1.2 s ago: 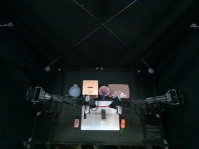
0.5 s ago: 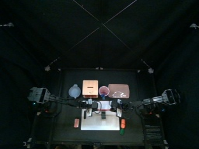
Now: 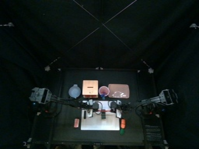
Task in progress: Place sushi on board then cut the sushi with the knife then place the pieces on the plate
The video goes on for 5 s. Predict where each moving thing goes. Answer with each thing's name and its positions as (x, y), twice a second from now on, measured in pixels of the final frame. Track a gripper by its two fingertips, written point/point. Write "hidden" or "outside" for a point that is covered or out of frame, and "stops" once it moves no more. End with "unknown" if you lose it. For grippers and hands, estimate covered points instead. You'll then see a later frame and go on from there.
red toy knife: (106, 111) (106, 111) (106, 111) (105, 111) (105, 110) (105, 109) (106, 112) (106, 113) (105, 114) (105, 115) (105, 116)
left gripper: (98, 110)/(98, 111) (99, 110)/(99, 111) (98, 110)/(98, 112) (98, 110)/(98, 112) (99, 109)/(99, 110) (99, 108)/(99, 109) (98, 111)/(98, 112) (98, 112)/(98, 114) (98, 113)/(98, 114) (98, 114)/(98, 115) (98, 115)/(98, 116)
right gripper: (110, 110)/(110, 111) (111, 110)/(111, 112) (110, 110)/(110, 112) (110, 110)/(110, 112) (110, 109)/(110, 110) (110, 108)/(110, 109) (110, 111)/(110, 112) (110, 112)/(110, 113) (110, 113)/(110, 114) (110, 114)/(110, 115) (110, 115)/(110, 116)

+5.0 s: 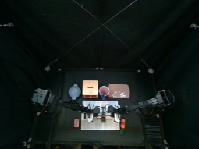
red toy knife: (105, 116) (106, 118) (106, 118) (106, 119) (106, 119) (106, 119) (106, 119) (105, 119) (106, 119) (107, 119) (108, 119)
left gripper: (98, 115)/(98, 116) (98, 117)/(98, 118) (98, 117)/(98, 118) (98, 118)/(98, 119) (98, 118)/(98, 119) (98, 118)/(98, 119) (98, 118)/(98, 119) (98, 118)/(98, 119) (98, 118)/(98, 119) (97, 119)/(97, 120) (96, 119)/(96, 121)
right gripper: (110, 115)/(110, 116) (110, 117)/(110, 118) (110, 117)/(110, 119) (110, 118)/(110, 119) (110, 118)/(110, 119) (110, 118)/(110, 119) (110, 118)/(110, 119) (110, 118)/(110, 120) (110, 118)/(110, 120) (112, 118)/(112, 120) (113, 118)/(114, 120)

